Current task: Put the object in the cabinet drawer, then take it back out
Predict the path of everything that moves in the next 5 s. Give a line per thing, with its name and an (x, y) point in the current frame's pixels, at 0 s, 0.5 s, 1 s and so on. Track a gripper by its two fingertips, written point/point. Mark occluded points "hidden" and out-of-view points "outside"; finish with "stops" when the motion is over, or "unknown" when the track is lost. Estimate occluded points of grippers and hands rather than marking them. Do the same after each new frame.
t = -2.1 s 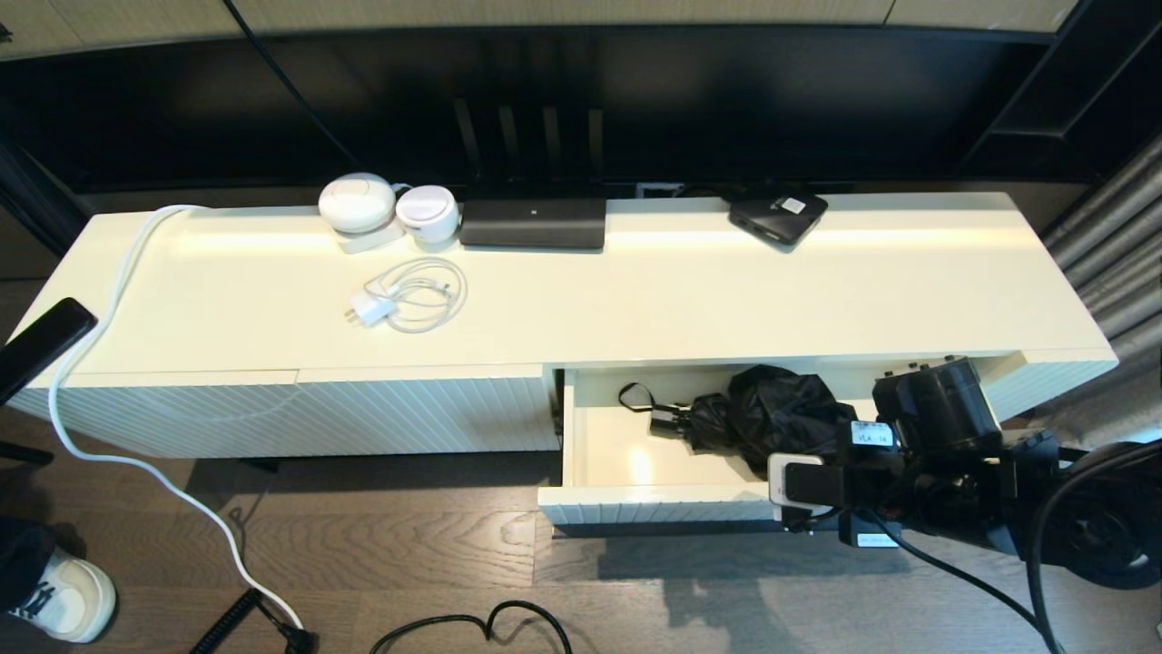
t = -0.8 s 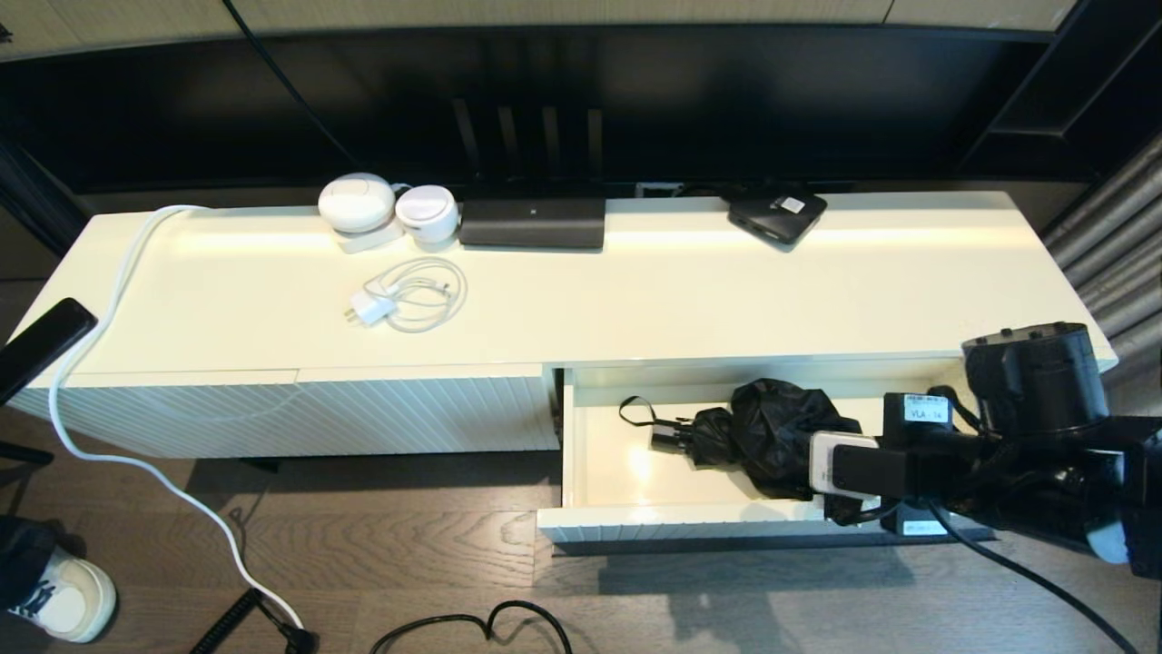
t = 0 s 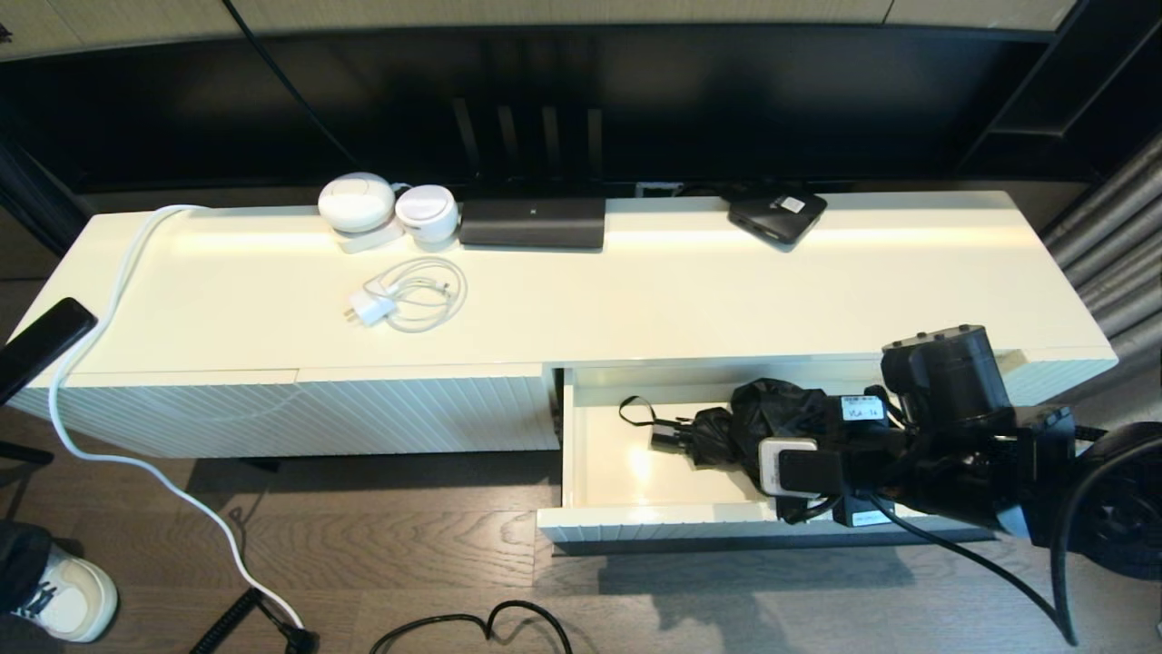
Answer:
black folding umbrella: (772, 438) (772, 438) (772, 438) (772, 438) (772, 438) (772, 438) (772, 438) (771, 437) (771, 436) (781, 434) (802, 415)
robot's right gripper: (799, 455)/(799, 453) (796, 457)/(796, 437) (807, 476)/(806, 411) (800, 487)/(798, 408) (782, 481)/(781, 401) (780, 480)/(779, 400) (777, 487)/(778, 408) (778, 473)/(779, 422) (783, 454)/(783, 452) (796, 454)/(796, 452) (824, 441)/(824, 439)

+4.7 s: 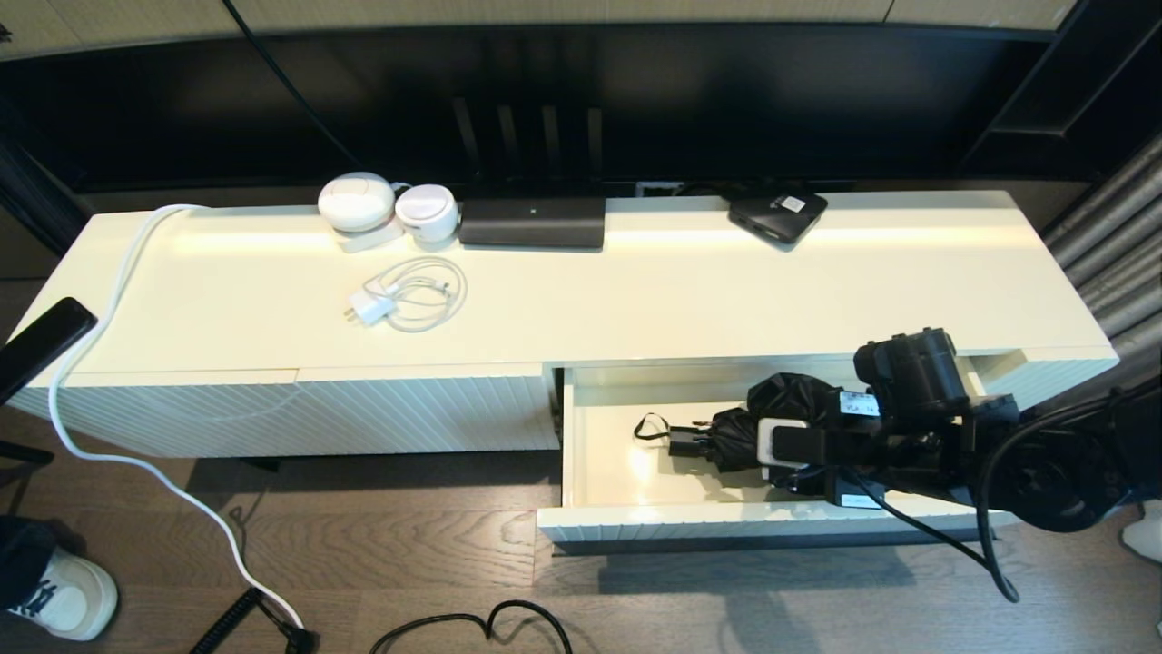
black folding umbrella: (788, 432) (814, 400) (852, 344) (825, 287) (813, 289) (801, 290) stops
robot's right gripper: (808, 449)/(808, 447) (842, 423)/(842, 421) (893, 363)/(894, 360) (859, 313)/(860, 311) (821, 292)/(822, 290) (811, 289)/(812, 287) (803, 311)/(817, 258) (841, 333)/(866, 248) (907, 401)/(925, 341) (898, 501)/(898, 499) (852, 599)/(852, 596)

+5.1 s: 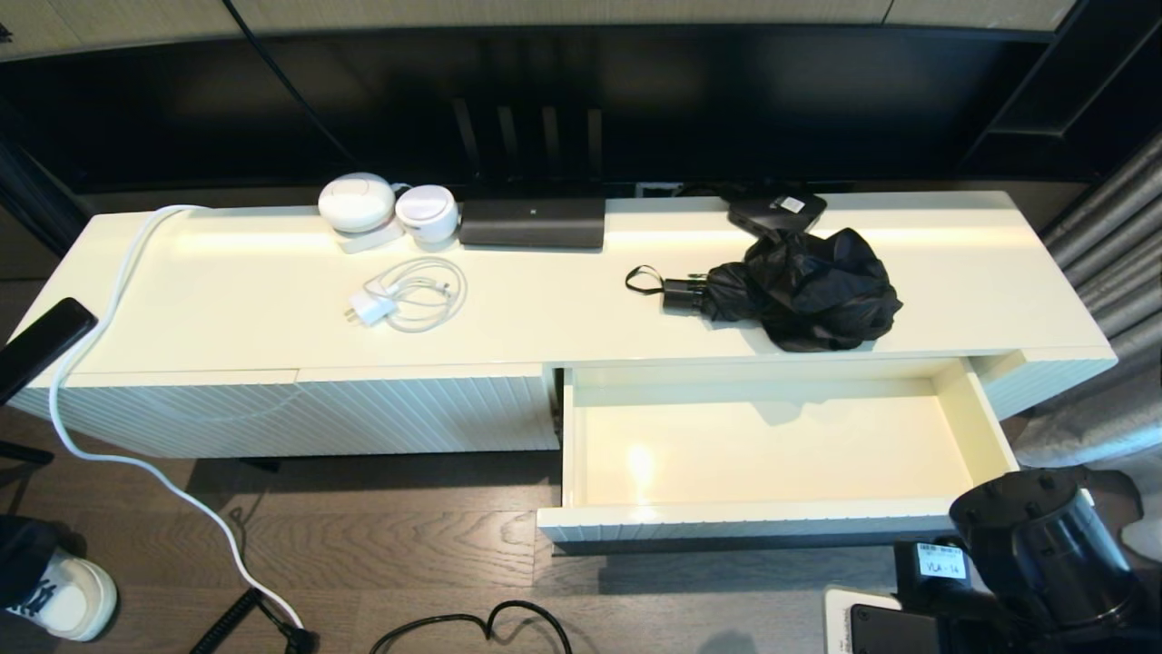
white drawer with black handle: (795, 451) (795, 451) (795, 451) (795, 451) (795, 449) (793, 445) (791, 439) (789, 428) (785, 417) (782, 406) (778, 393)
robot's right gripper: (846, 608)/(846, 606) (819, 609)/(819, 607) (814, 591)/(814, 589) (807, 567)/(807, 565) (789, 549)/(790, 547) (777, 527)/(778, 524) (770, 509)/(771, 507) (766, 489)/(766, 487) (761, 472)/(762, 470) (753, 448)/(754, 447) (749, 419)/(750, 418)

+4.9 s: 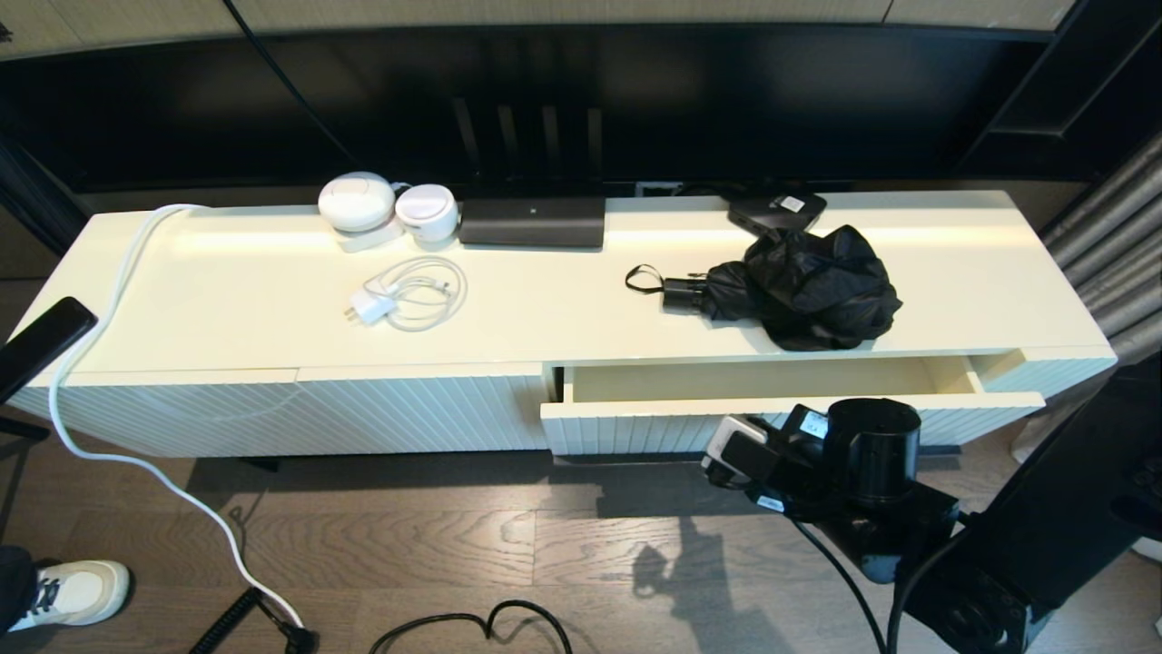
robot's right gripper: (750, 427)/(751, 425) (748, 405)/(749, 404) (746, 391)/(747, 389) (745, 384)/(746, 383) (783, 383)/(784, 382) (964, 379)/(966, 377) outside outside outside outside outside

